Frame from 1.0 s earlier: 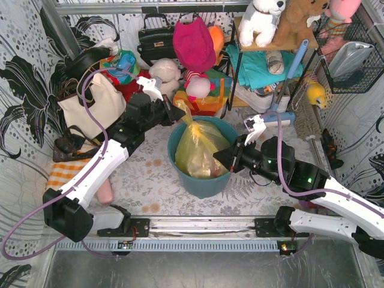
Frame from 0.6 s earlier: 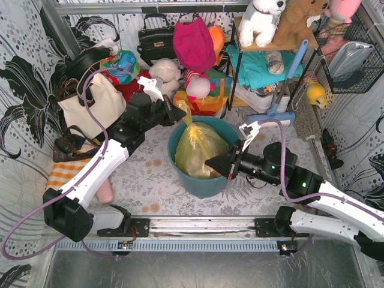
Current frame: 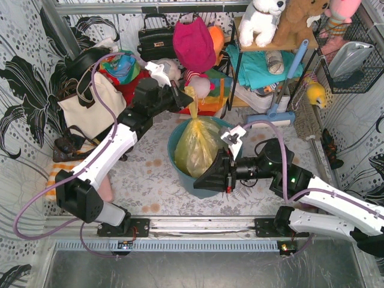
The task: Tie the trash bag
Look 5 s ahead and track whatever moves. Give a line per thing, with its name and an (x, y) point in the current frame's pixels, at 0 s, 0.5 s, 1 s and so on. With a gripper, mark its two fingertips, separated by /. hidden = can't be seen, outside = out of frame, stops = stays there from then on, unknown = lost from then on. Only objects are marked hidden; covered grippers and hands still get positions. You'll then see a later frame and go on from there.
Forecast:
robot's left gripper: (191, 97)/(191, 97) (192, 108)/(192, 108) (190, 114)/(190, 114) (190, 110)/(190, 110) (191, 111)/(191, 111) (190, 116)/(190, 116) (188, 111)/(188, 111) (188, 112)/(188, 112) (188, 112)/(188, 112) (190, 95)/(190, 95) (194, 109)/(194, 109)
robot's right gripper: (193, 185)/(193, 185) (204, 160)/(214, 156) (205, 162)/(209, 161) (203, 156)/(203, 156) (201, 167)/(201, 167) (202, 151)/(212, 148) (199, 156)/(212, 153) (202, 157)/(210, 155) (207, 163)/(207, 163) (203, 146)/(203, 146) (204, 161)/(204, 161)

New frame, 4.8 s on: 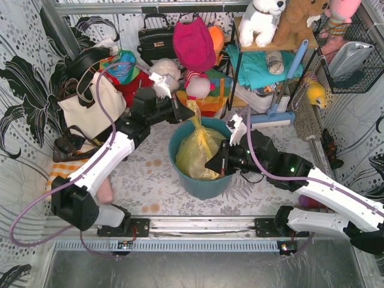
robot's left gripper: (193, 111)/(193, 111) (191, 100)/(191, 100) (192, 102)/(192, 102) (192, 115)/(192, 115) (186, 105)/(195, 106) (148, 95)/(167, 96) (125, 133)/(147, 129) (116, 151)/(135, 145) (123, 141)/(142, 138) (122, 137)/(142, 134) (122, 137)/(142, 134)
robot's right gripper: (205, 165)/(205, 165) (207, 155)/(207, 155) (205, 158)/(205, 158) (211, 170)/(211, 170) (210, 166)/(217, 163) (225, 129)/(247, 128) (263, 119)/(286, 124) (275, 155)/(295, 159) (268, 141)/(289, 143) (266, 139)/(286, 140) (266, 137)/(286, 138)

